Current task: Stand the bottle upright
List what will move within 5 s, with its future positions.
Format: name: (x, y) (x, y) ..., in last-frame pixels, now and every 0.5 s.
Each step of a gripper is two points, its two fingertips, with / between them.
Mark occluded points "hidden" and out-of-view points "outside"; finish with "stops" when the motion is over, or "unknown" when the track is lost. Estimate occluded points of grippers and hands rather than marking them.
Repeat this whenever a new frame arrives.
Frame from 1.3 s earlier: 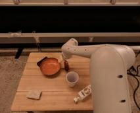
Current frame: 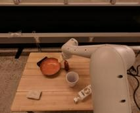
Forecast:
robot's right gripper: (59, 62)/(70, 57) (59, 62)/(70, 57) (59, 62)/(70, 57) (60, 62)/(71, 57) (62, 67)/(74, 61) (59, 78)/(73, 70) (67, 88)/(81, 78) (76, 94)/(85, 81) (78, 102)/(82, 85) (79, 102)/(84, 85) (79, 99)/(84, 84)

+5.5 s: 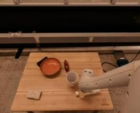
white plastic bottle: (88, 92) (92, 91) (94, 91) (96, 87) (93, 77) (86, 65) (82, 59) (79, 59) (76, 59) (75, 60) (74, 61)
robot's right gripper: (81, 96)/(86, 82) (83, 91)/(87, 84) (86, 86)/(87, 86) (89, 82)/(90, 81) (89, 71)/(90, 71) (83, 60)/(84, 60) (79, 55)/(80, 54) (76, 54)/(77, 54) (74, 55)/(75, 54) (73, 55)/(73, 55) (72, 56)/(72, 56)

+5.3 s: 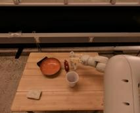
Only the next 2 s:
robot's right gripper: (70, 58)/(74, 55) (70, 60)/(76, 54) (71, 62)/(77, 55) (72, 62)/(78, 55) (74, 63)/(81, 55)

